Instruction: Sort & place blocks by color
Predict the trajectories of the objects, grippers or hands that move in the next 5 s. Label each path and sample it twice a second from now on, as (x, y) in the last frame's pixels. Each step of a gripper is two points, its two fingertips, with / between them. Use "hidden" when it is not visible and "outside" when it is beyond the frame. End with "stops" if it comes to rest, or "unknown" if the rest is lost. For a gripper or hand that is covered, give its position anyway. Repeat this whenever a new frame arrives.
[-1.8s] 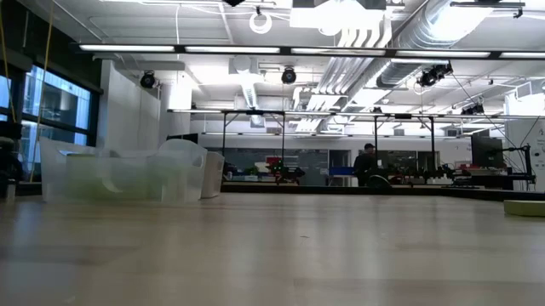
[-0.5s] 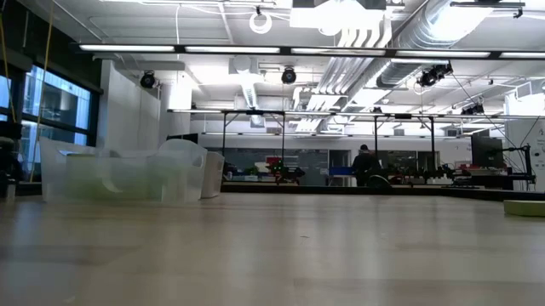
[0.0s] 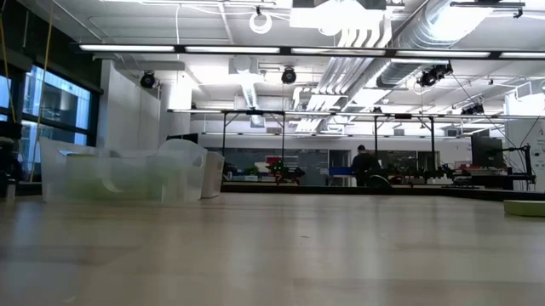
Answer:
robot's left gripper: outside outside outside outside outside outside outside outside (336, 5)/outside (302, 3)/outside outside
robot's right gripper: outside outside outside outside outside outside outside outside outside outside outside/(541, 80)

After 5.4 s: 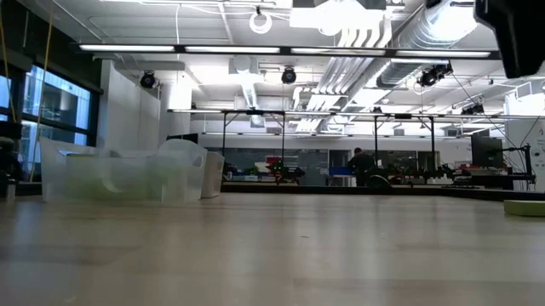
yellow-green block: (531, 208) (531, 208) (531, 208) (531, 208) (531, 208) (531, 208) (531, 208) (531, 208) (529, 208) (499, 199) (415, 137)
robot's left gripper: outside outside outside outside outside outside outside outside outside outside (221, 16)/(227, 4)
robot's right gripper: (528, 74)/(517, 76) outside/(533, 109) outside/(543, 146) (543, 172)/(527, 173) outside outside outside outside outside outside (453, 157)/(449, 160)

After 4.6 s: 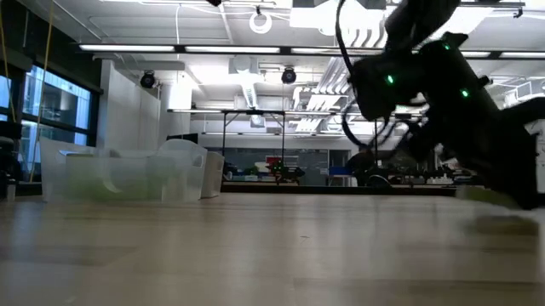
yellow-green block: (491, 197) (396, 122) (364, 101) (332, 80) (300, 59) (248, 23) (195, 43) (180, 71) (174, 97) (167, 122) (167, 149)
robot's left gripper: outside (222, 19)/(228, 6) (225, 28)/(236, 15) (254, 24)/(265, 6) (234, 40)/(244, 25) (192, 30)/(201, 19) (174, 14)/(181, 1) (168, 2)/outside (166, 3)/outside stops
robot's right gripper: (543, 210)/(534, 209) (430, 139)/(426, 144) (328, 66)/(328, 72) (314, 73)/(315, 76) (308, 77)/(309, 79) (245, 27)/(249, 35) (187, 32)/(193, 42) (162, 118)/(171, 127) (163, 133)/(171, 142) (160, 131)/(174, 144) (158, 127)/(172, 141)

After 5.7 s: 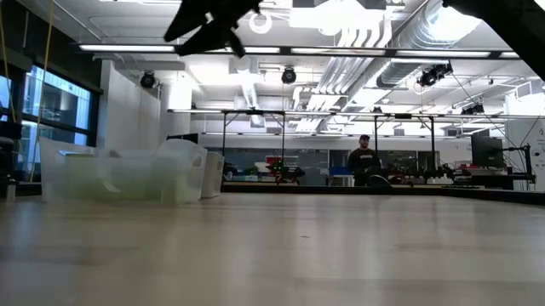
robot's left gripper: outside outside (143, 33)/(134, 12) (138, 76)/(128, 58) (139, 79)/(128, 64) stops
robot's right gripper: (164, 42)/(175, 55) (197, 29)/(207, 39) outside/(207, 2) outside outside outside (394, 4)/(391, 17) (425, 33)/(418, 49) (438, 50)/(429, 65) (432, 76)/(424, 90) (432, 77)/(424, 90)

